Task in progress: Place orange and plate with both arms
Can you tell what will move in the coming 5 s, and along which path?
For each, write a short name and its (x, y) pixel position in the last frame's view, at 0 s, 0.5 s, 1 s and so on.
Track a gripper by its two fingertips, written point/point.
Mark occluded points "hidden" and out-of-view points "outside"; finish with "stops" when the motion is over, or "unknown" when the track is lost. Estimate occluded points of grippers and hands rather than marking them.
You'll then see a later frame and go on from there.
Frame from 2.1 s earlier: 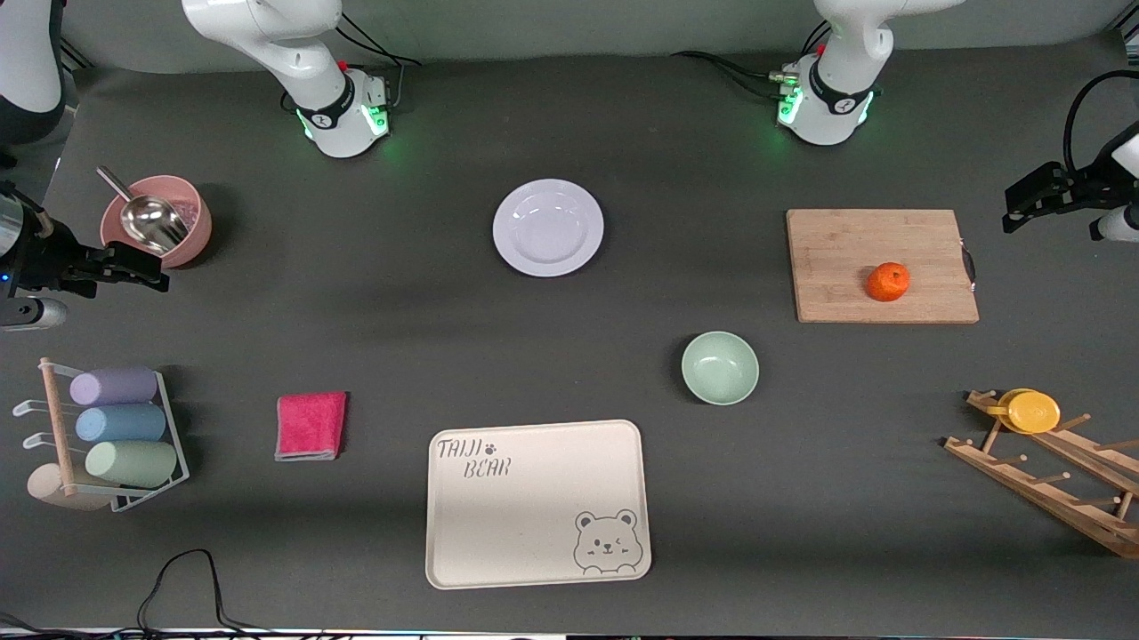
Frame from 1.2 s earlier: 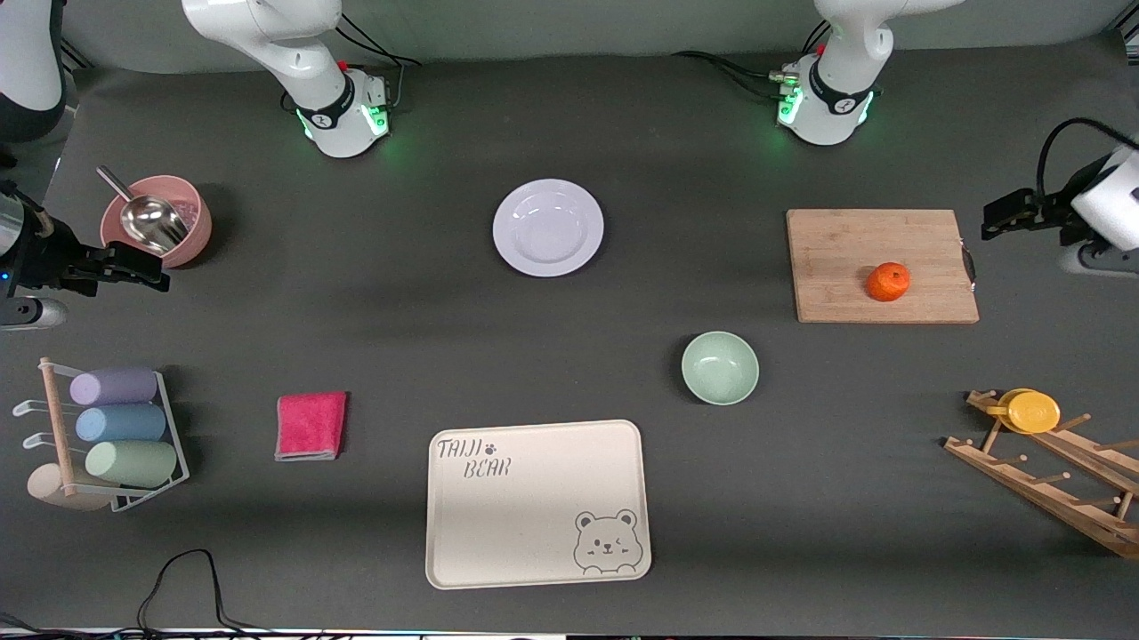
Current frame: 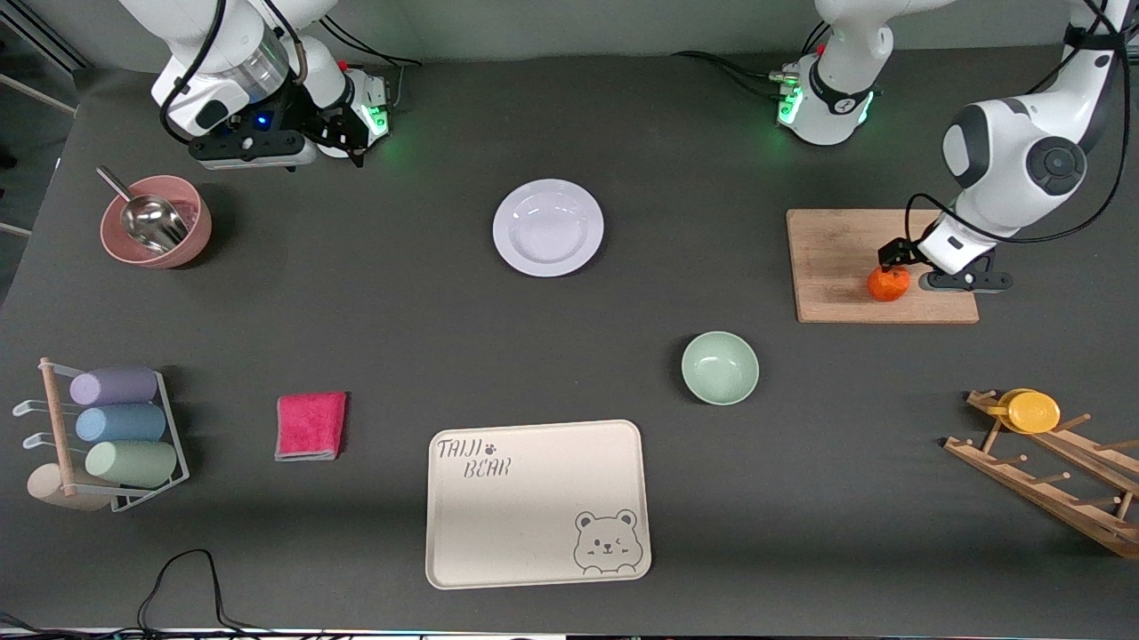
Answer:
orange: (888, 281) (893, 279) (897, 278) (883, 231) (742, 187) (597, 161) (576, 193) (554, 226) hidden (550, 231) (550, 231)
robot's left gripper: (886, 268)/(935, 269) (875, 275)/(915, 275) (879, 278)/(911, 278) (873, 215)/(910, 219) (724, 176)/(762, 174) (574, 153)/(608, 144) (549, 192)/(577, 180) (530, 225)/(556, 211) (527, 234)/(565, 215) (572, 266)/(622, 249) (703, 295)/(767, 290)
robot's right gripper: (296, 167)/(359, 163) (292, 169)/(346, 159) (330, 195)/(368, 179) (388, 210)/(413, 190) (422, 236)/(437, 215) (439, 253)/(448, 232) (441, 253)/(448, 234) (444, 250)/(450, 235) stops

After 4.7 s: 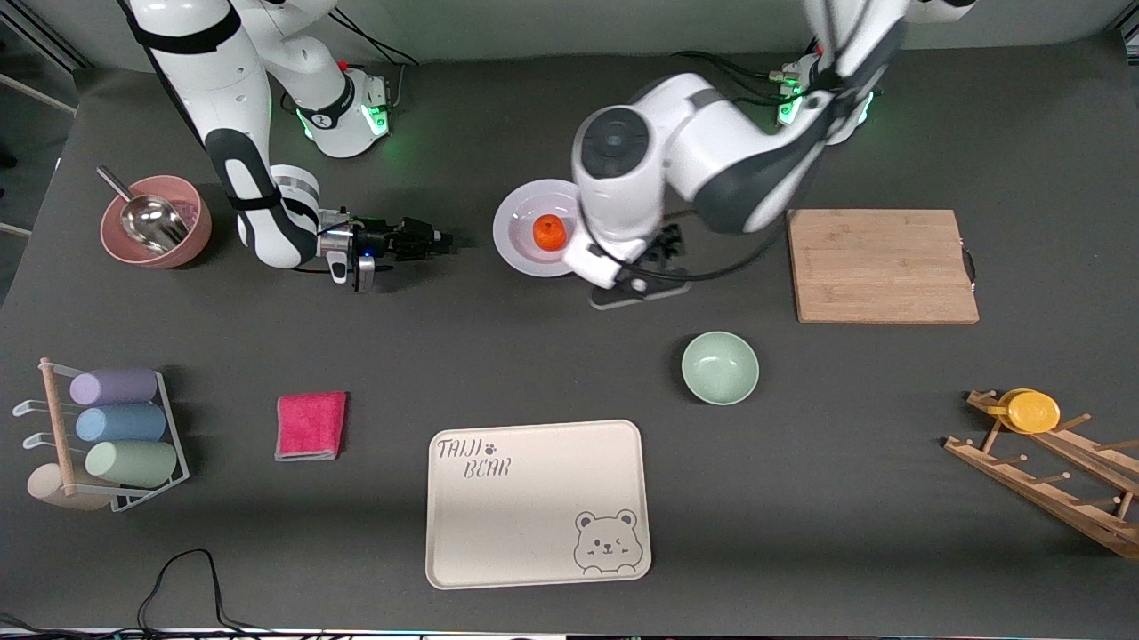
orange: (550, 231) (550, 231) (551, 231) (555, 231) (556, 233) (560, 242) (550, 247) (544, 284) (551, 395) (555, 467) (554, 472)
pale lavender plate: (548, 228) (548, 228) (550, 227) (555, 226) (556, 227) (560, 235) (550, 240) (544, 276) (550, 385) (553, 456) (553, 463)
robot's left gripper: (605, 277)/(662, 264) (768, 297)/(836, 295) (898, 298)/(973, 306) (990, 244)/(1073, 246) (973, 181)/(1054, 182) (963, 203)/(1041, 204) (959, 213)/(1036, 215) stops
robot's right gripper: (449, 247)/(452, 239) (461, 248)/(464, 240) (498, 242)/(501, 234) (507, 244)/(510, 235) (512, 239)/(513, 235) (515, 244)/(515, 243) (491, 237)/(491, 236) (486, 282)/(486, 281) (494, 401)/(495, 400) (490, 469)/(491, 469) (499, 478)/(499, 478)

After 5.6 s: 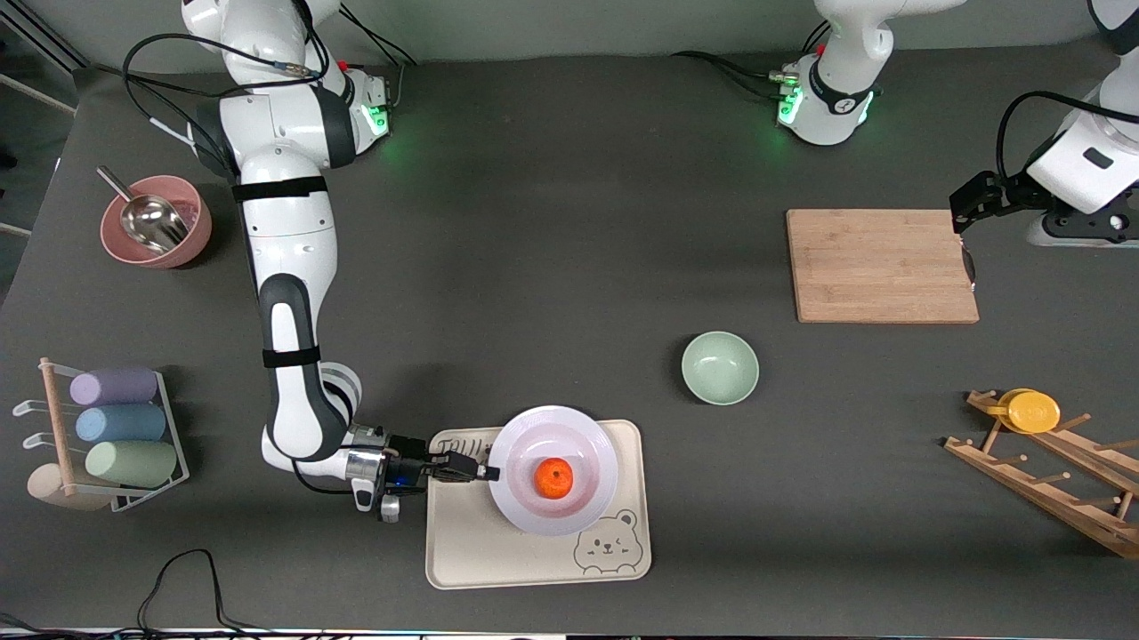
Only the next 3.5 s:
robot's right gripper: (499, 476)/(499, 475) (496, 477)/(497, 476) (490, 479)/(496, 472) (452, 477)/(465, 471) (323, 457)/(359, 434) (164, 360)/(221, 337) (103, 293)/(171, 277) (99, 282)/(168, 271)

